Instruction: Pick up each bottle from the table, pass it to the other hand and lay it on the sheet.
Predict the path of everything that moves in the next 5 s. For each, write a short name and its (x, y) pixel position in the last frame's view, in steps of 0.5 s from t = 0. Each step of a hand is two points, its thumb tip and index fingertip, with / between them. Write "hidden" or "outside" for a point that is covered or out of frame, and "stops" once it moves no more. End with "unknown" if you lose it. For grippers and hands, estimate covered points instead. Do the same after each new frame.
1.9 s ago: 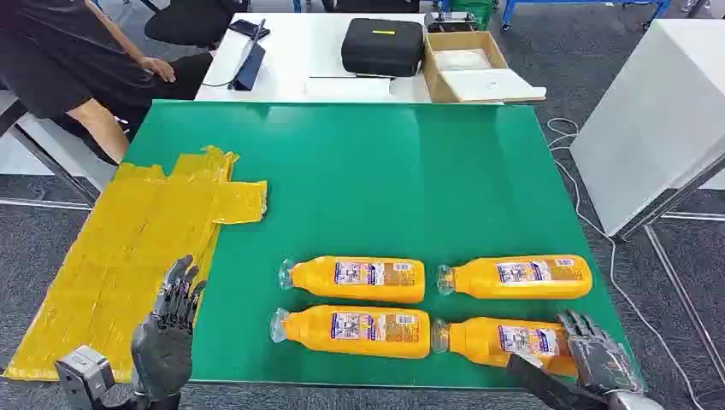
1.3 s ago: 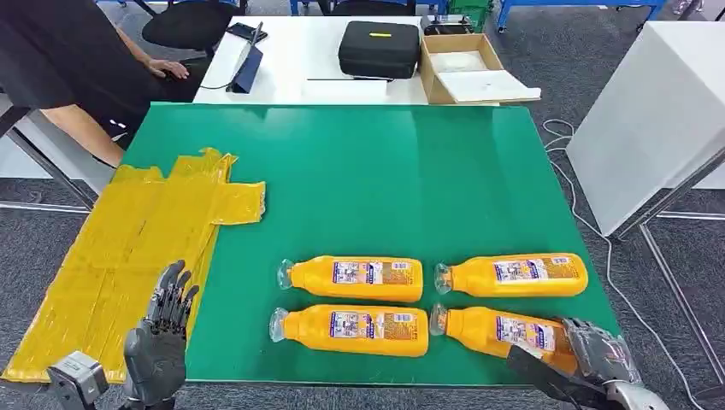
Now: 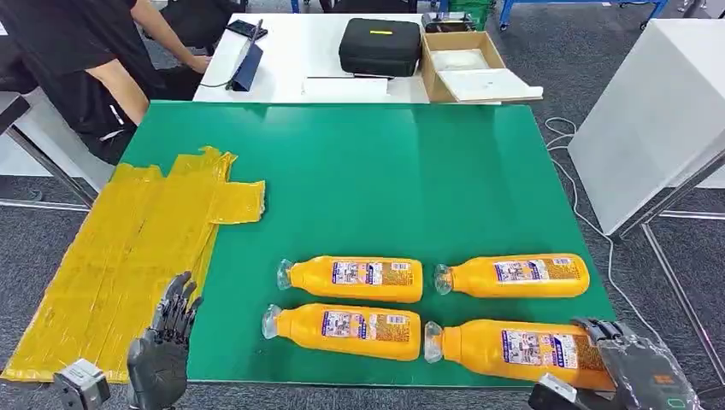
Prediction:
orange detergent bottle: (526, 350) (589, 388) (552, 233) (450, 221) (355, 184) (294, 190) (254, 219) (219, 238) (206, 246) (202, 254) (174, 266)
left robot hand: (148, 338)/(185, 273) (145, 342)/(186, 273) (185, 330)/(211, 262) (268, 314)/(253, 238) (282, 277)/(259, 210) (286, 256)/(253, 196) (271, 244)/(232, 185) (249, 238)/(208, 180) (237, 241)/(204, 198) (221, 249)/(198, 207) (194, 262)/(167, 217)
right robot hand: (580, 386)/(575, 319) (668, 408)/(650, 339) (623, 272)/(604, 202) (498, 261)/(495, 200) (400, 238)/(407, 176) (341, 242)/(350, 186) (309, 264)/(312, 211) (283, 279)/(281, 227) (274, 286)/(269, 234) (274, 296)/(266, 239) (346, 275)/(352, 214)

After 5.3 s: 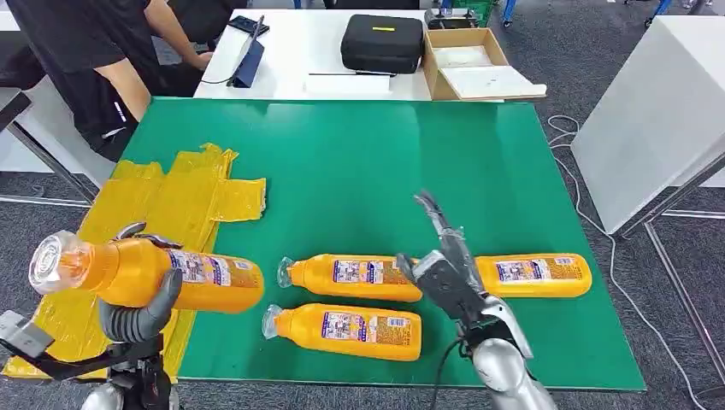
orange detergent bottle: (153, 274) (158, 277) (163, 280) (173, 263) (177, 260) (152, 257) (74, 200) (150, 135) (227, 70) stops
left robot hand: (176, 271)/(144, 224) (182, 287)/(173, 237) (189, 303)/(203, 250) (193, 285)/(207, 237) (170, 258)/(168, 212) (127, 234)/(111, 189) (93, 231)/(84, 182) (92, 228)/(90, 176) (91, 224)/(95, 170) (81, 233)/(89, 178) (71, 242)/(83, 186)
right robot hand: (400, 258)/(418, 195) (430, 272)/(438, 205) (461, 285)/(457, 215) (467, 302)/(466, 233) (497, 319)/(504, 246) (545, 335)/(559, 257) (577, 342)/(583, 270) (546, 318)/(560, 258) (515, 294)/(537, 246) stops
human hand on the left: outside outside outside (57, 213)/(63, 224) (93, 227)/(81, 245) (123, 232)/(90, 260) (67, 171)/(50, 204) (147, 135)/(144, 161) (227, 100)/(238, 118) (186, 73)/(192, 90) (145, 46)/(146, 62)

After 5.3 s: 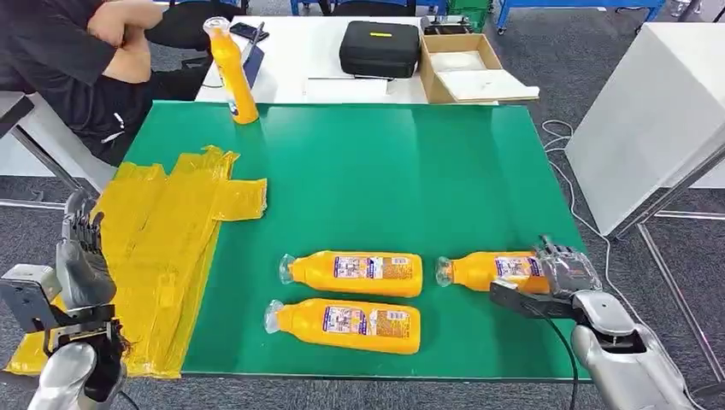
orange detergent bottle: (514, 273) (513, 272) (511, 272) (521, 261) (499, 235) (422, 197) (346, 159) (246, 180) (198, 215) stops
left robot hand: (66, 247)/(79, 191) (69, 243)/(86, 190) (73, 238)/(93, 188) (81, 247)/(103, 199) (118, 255)/(135, 205) (196, 246)/(196, 190) (274, 237)/(258, 176) (272, 224)/(232, 168) (238, 221)/(195, 161) (222, 218)/(178, 163) (222, 218)/(189, 176)
right robot hand: (517, 293)/(536, 246) (517, 293)/(535, 249) (518, 293)/(535, 252) (535, 287)/(551, 241) (523, 267)/(537, 214) (451, 233)/(461, 181) (379, 198)/(385, 148) (294, 222)/(297, 169) (252, 255)/(255, 205) (247, 261)/(249, 214) (247, 261)/(249, 216)
human hand on the left: (120, 29)/(118, 45) (121, 20)/(118, 38) (122, 10)/(119, 30) (122, 5)/(120, 26) stops

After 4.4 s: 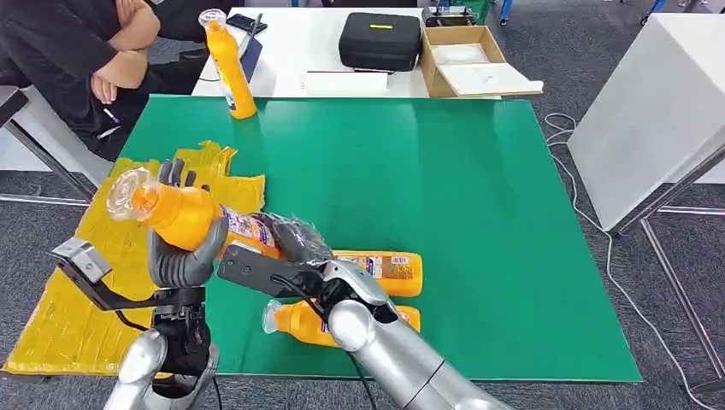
orange detergent bottle: (195, 219) (195, 219) (191, 221) (155, 227) (109, 241) (132, 267) (152, 287) (169, 278) (144, 276) (35, 233) (91, 170)
left robot hand: (222, 219)/(176, 160) (222, 217)/(189, 176) (220, 220)/(187, 178) (176, 227)/(143, 178) (162, 266)/(136, 201) (178, 286)/(183, 232) (188, 310)/(202, 257) (189, 296)/(158, 240) (119, 249)/(70, 199) (101, 231)/(59, 180) (98, 224)/(58, 173)
right robot hand: (247, 261)/(249, 214) (247, 261)/(249, 215) (247, 263)/(249, 217) (271, 264)/(279, 202) (341, 219)/(354, 171) (340, 238)/(343, 178) (333, 277)/(331, 209) (375, 331)/(361, 252) (375, 367)/(362, 293) (369, 357)/(362, 295) (367, 349)/(362, 295)
human hand on the left: (128, 3)/(126, 24) (125, 3)/(122, 25) (123, 3)/(120, 24) (125, 3)/(123, 25) (127, 3)/(125, 25) (133, 13)/(131, 34) (157, 63)/(165, 79) (128, 147)/(128, 165) (128, 234)/(97, 265) (29, 185)/(18, 214) (90, 153)/(91, 178)
human hand on the right: (116, 88)/(112, 103) (114, 89)/(111, 104) (112, 91)/(108, 105) (113, 89)/(110, 104) (114, 89)/(110, 104) (113, 88)/(111, 101) (107, 79)/(113, 88) (150, 76)/(159, 88) (154, 70)/(165, 83) stops

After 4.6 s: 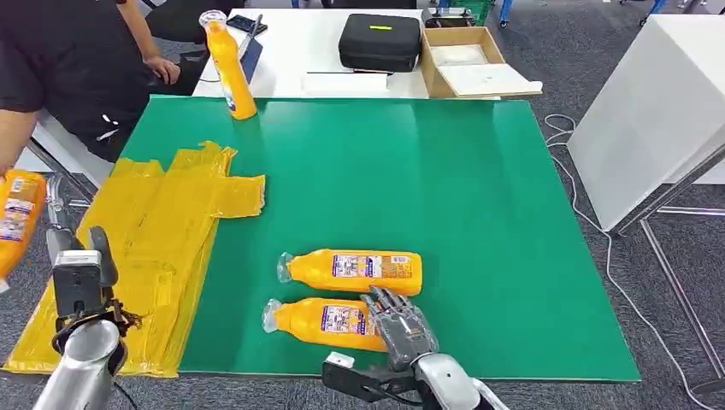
orange detergent bottle: (14, 224) (110, 156) (207, 88) stops
orange detergent bottle: (346, 325) (344, 321) (343, 316) (343, 310) (362, 217) (326, 219) (296, 220) (290, 213) (284, 215) (268, 217) (238, 219)
left robot hand: (97, 228)/(57, 177) (98, 223)/(58, 172) (99, 217)/(60, 167) (92, 217)/(77, 176) (112, 236)/(118, 197) (174, 239)/(166, 191) (225, 241)/(203, 185) (241, 240)/(219, 193) (237, 236)/(210, 193) (244, 229)/(212, 187) (263, 227)/(242, 181)
right robot hand: (368, 354)/(362, 296) (366, 347)/(362, 294) (365, 340)/(362, 293) (370, 338)/(369, 290) (408, 272)/(401, 205) (366, 269)/(366, 207) (331, 267)/(334, 208) (324, 263)/(333, 199) (321, 267)/(328, 202) (307, 268)/(315, 204) (288, 271)/(291, 202)
human hand on the left: (9, 176)/(2, 204) (110, 147)/(113, 171) (212, 119)/(224, 138) (165, 63)/(174, 75) outside outside outside outside outside outside outside

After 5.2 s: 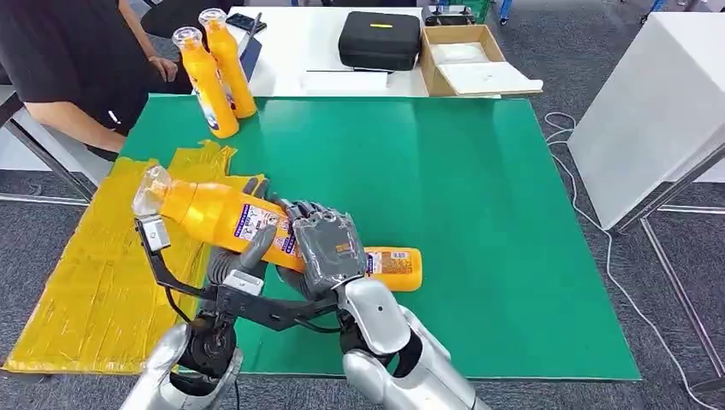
orange detergent bottle: (225, 220) (218, 221) (211, 222) (200, 219) (184, 207) (168, 196) (172, 200) (188, 215) (204, 230) (204, 225) (129, 214)
left robot hand: (271, 227)/(254, 179) (259, 224)/(245, 184) (248, 221)/(235, 189) (231, 221)/(220, 189) (206, 223)/(194, 179) (180, 226)/(169, 169) (172, 226)/(162, 167) (176, 224)/(167, 170) (179, 223)/(172, 173) (181, 198)/(163, 155) (170, 171)/(157, 133)
right robot hand: (281, 272)/(281, 202) (276, 279)/(276, 202) (271, 287)/(271, 203) (283, 292)/(284, 207) (323, 296)/(327, 215) (363, 299)/(369, 222) (379, 299)/(385, 227) (379, 297)/(382, 229) (378, 294)/(379, 231) (381, 292)/(384, 232) (385, 285)/(389, 228)
human hand on the left: outside outside outside outside outside outside outside outside (141, 80)/(148, 93) (165, 174)/(134, 206) (110, 178)/(79, 213)

